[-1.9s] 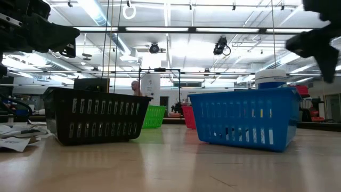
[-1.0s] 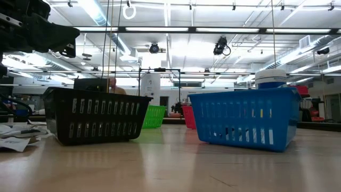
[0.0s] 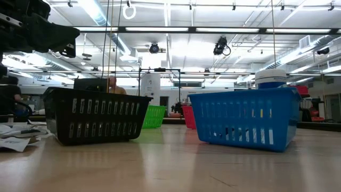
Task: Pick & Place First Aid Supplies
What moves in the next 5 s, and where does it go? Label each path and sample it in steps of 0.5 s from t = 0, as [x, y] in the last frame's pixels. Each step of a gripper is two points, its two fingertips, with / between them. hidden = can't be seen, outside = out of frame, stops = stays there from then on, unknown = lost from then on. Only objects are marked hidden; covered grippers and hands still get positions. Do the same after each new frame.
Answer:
small white packet: hidden hidden hidden hidden hidden hidden hidden hidden [256, 76] [243, 98] hidden
robot's right gripper: outside outside outside outside outside outside outside [311, 49]/[286, 60] [253, 69]/[244, 75] [249, 95]/[240, 99] [262, 90]/[246, 98]

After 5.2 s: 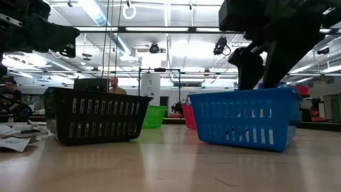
robot's right gripper: [265, 86]/[243, 95] [256, 39]/[234, 52] [314, 66]/[284, 75] outside/[312, 86] outside outside outside outside outside outside outside

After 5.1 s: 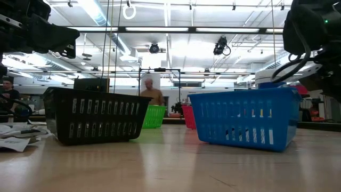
blue plastic basket: [246, 119] [246, 119] [246, 119] [246, 119] [246, 119] [246, 119] [256, 119] [262, 119] stops

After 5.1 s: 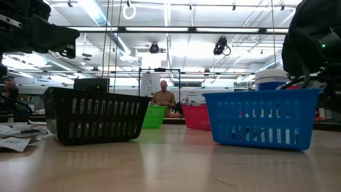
small white packet: hidden hidden hidden hidden hidden [323, 76] [266, 54] [254, 60] [256, 109] [257, 121] [257, 121]
robot's right gripper: outside outside outside outside outside [333, 76]/[311, 82] [276, 50]/[257, 60] [263, 59]/[244, 67] [264, 54]/[242, 67] [253, 40]/[231, 58] [208, 24]/[203, 33]

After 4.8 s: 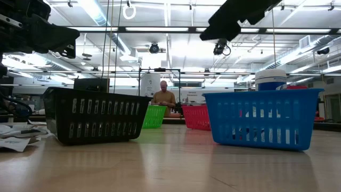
robot's right gripper: [213, 25]/[204, 38] [204, 36]/[203, 39] [207, 26]/[207, 26] [235, 42]/[235, 42] [254, 59]/[254, 59] [262, 65]/[262, 65] [268, 63]/[268, 63] [272, 55]/[271, 55] [274, 45]/[273, 46] stops

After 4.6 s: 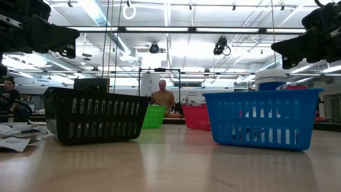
robot's left gripper: [77, 33]/[76, 32] [77, 33]/[76, 32] [77, 33]/[76, 32] [76, 25]/[74, 24] outside outside outside outside outside outside outside

